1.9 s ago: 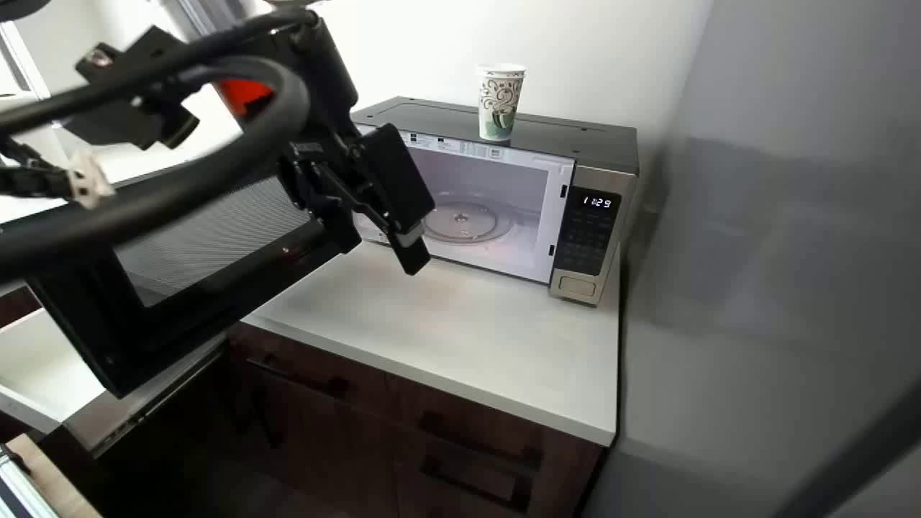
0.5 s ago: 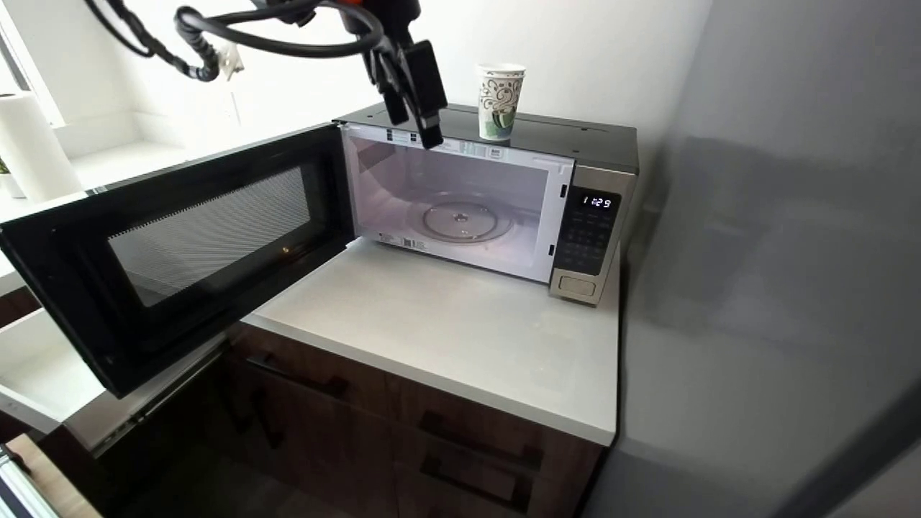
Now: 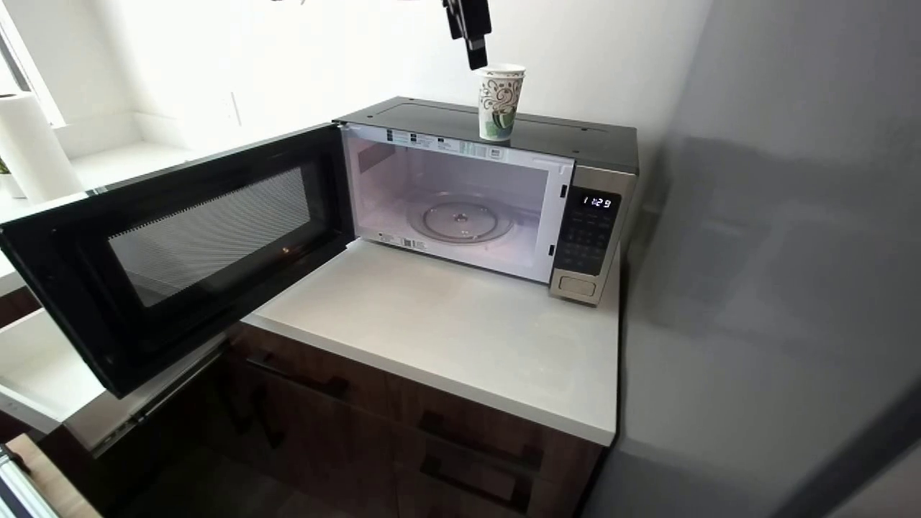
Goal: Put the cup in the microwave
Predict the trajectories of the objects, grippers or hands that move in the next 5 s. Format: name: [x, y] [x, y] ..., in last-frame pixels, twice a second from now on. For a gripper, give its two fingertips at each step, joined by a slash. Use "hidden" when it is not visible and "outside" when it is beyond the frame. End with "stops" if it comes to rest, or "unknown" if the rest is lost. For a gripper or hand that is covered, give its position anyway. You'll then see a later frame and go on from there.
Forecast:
patterned paper cup: [499, 102] [499, 102] [499, 102] [499, 102] [499, 102] [502, 101] [511, 99] [504, 99] [474, 154] [468, 169] [467, 215]
gripper: [480, 68]/[461, 41] [485, 64]/[466, 37] [497, 69]/[479, 43] [508, 83]/[495, 59] [525, 93]/[515, 74] [526, 99]/[519, 85] [530, 94]/[529, 93] [517, 81]/[517, 80] [490, 139]/[489, 138] [481, 156]/[481, 155] [471, 209]/[470, 208]

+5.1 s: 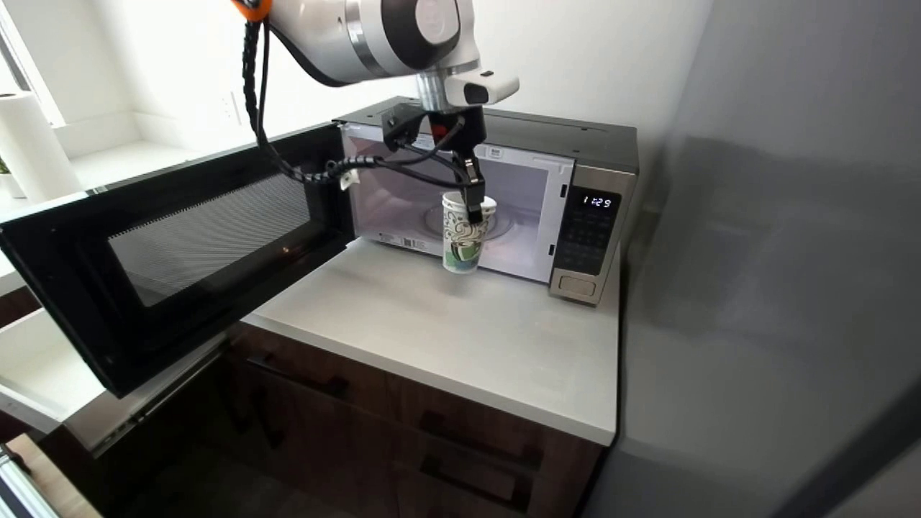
patterned paper cup: [466, 232] [469, 224] [464, 221] [463, 215] [463, 210] stops
gripper: [477, 222]/[476, 221] [484, 215]/[483, 214] [477, 209]/[475, 208] [474, 198]/[473, 198] [476, 199]/[474, 199] [472, 196]/[470, 196] [480, 198]/[460, 193] [489, 197]/[454, 189] [499, 189]/[463, 182] [492, 185]/[456, 178] [495, 174]/[457, 171]

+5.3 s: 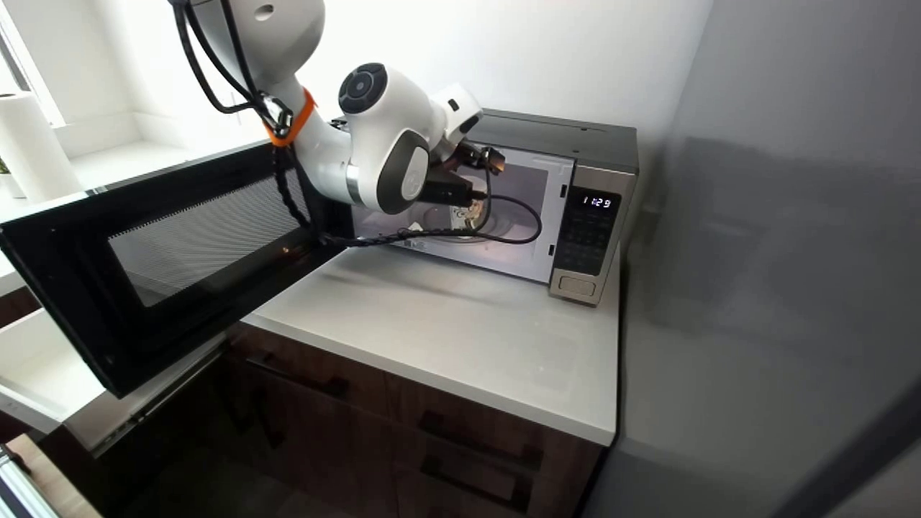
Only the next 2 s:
gripper: [494, 170]/[455, 168] [476, 179]/[436, 175] [448, 180]/[408, 169] [364, 130]/[328, 107] [349, 101]/[318, 77]

